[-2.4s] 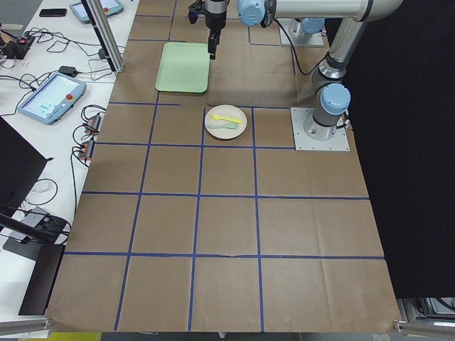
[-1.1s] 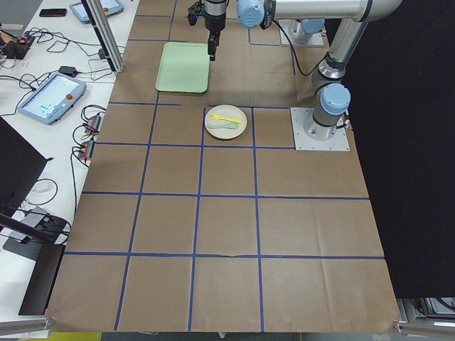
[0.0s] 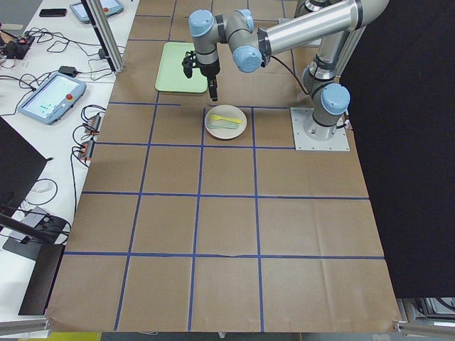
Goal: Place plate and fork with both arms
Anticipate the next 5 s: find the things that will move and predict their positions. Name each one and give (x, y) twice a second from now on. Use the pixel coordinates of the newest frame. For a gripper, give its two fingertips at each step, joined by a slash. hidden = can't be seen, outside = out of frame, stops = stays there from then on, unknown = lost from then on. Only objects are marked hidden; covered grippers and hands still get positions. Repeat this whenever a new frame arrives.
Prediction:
white round plate: (225, 122) (225, 122) (225, 122) (225, 122) (225, 122) (225, 122) (225, 122) (225, 122) (224, 119) (221, 114) (208, 98)
yellow plastic fork: (226, 119) (226, 119) (226, 119) (226, 119) (226, 119) (226, 119) (226, 119) (226, 119) (225, 116) (222, 111) (209, 95)
pale green spoon: (224, 126) (224, 126) (224, 126) (224, 126) (224, 126) (224, 126) (224, 126) (224, 126) (222, 123) (219, 117) (206, 101)
robot's left gripper: (216, 100)/(214, 85) (217, 123)/(216, 108) (218, 134)/(219, 118) (214, 140)/(215, 124) (213, 145)/(215, 128) (218, 145)/(220, 128) (221, 142)/(222, 132) (222, 140)/(223, 135) (223, 139)/(223, 138) (219, 130)/(219, 130) (208, 115)/(208, 114)

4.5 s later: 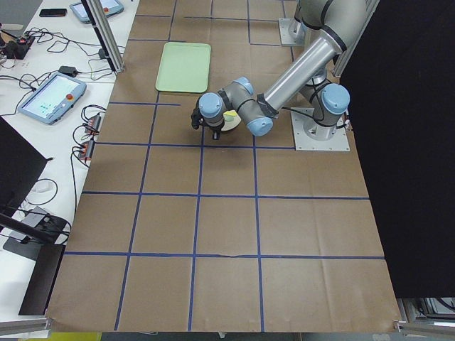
white round plate: (223, 115) (209, 99) (196, 84) (188, 74) (184, 70) (180, 66) stops
yellow plastic fork: (223, 112) (210, 96) (197, 81) hidden hidden hidden hidden (181, 64) stops
pale green spoon: (220, 119) (207, 103) (194, 86) hidden hidden hidden hidden (178, 70) stops
robot's left gripper: (219, 131)/(219, 131) (209, 117)/(209, 116) (195, 98)/(195, 97) (181, 84)/(182, 83) (178, 77)/(178, 76) (177, 79)/(177, 78) (178, 81)/(179, 77) (181, 76)/(183, 63) (202, 65)/(204, 50) (229, 66)/(230, 51) (231, 66)/(232, 51)

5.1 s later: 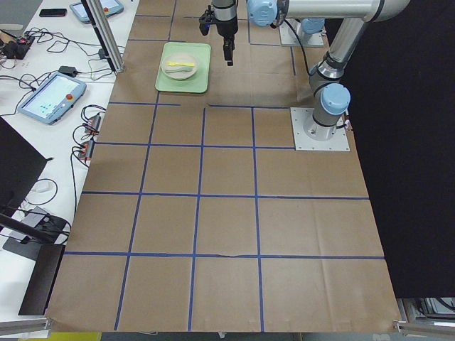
robot's left gripper: (231, 66)/(232, 51) (234, 58)/(237, 44) (234, 58)/(238, 45) (233, 62)/(237, 49) (233, 62)/(237, 49) (233, 62)/(237, 48) (231, 62)/(234, 49) (223, 60)/(227, 47) (224, 62)/(227, 49) stops
robot's right gripper: outside (213, 0)/outside (198, 13)/(199, 3) (185, 31)/(187, 20) (182, 44)/(184, 34) (180, 55)/(182, 45) (179, 61)/(180, 55) (180, 63)/(181, 59) (181, 66)/(182, 61) (182, 68)/(183, 64) (183, 68)/(183, 65)

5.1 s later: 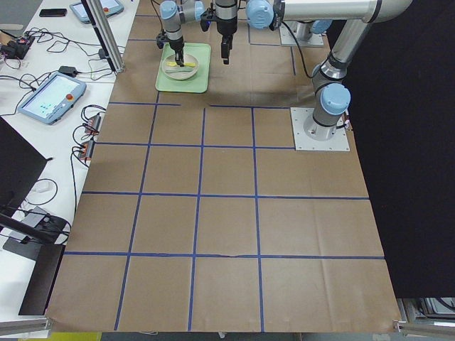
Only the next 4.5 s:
yellow plastic fork: (181, 64) (179, 59) (178, 54) (177, 49) (180, 49) (182, 48) stops
robot's left gripper: (226, 65)/(229, 51) (226, 65)/(229, 51) (226, 66)/(228, 52) (224, 64)/(226, 50) (222, 59)/(225, 46) (223, 57)/(226, 44) (222, 53)/(226, 40) (222, 51)/(226, 38) (224, 52)/(225, 39) (224, 55)/(225, 42)
robot's right gripper: (182, 67)/(183, 65) (181, 65)/(181, 63) (180, 59)/(180, 57) (180, 51)/(180, 49) (183, 47)/(184, 46) (185, 50)/(185, 49) (182, 47)/(184, 39) (187, 28)/(188, 18) (201, 5)/outside outside

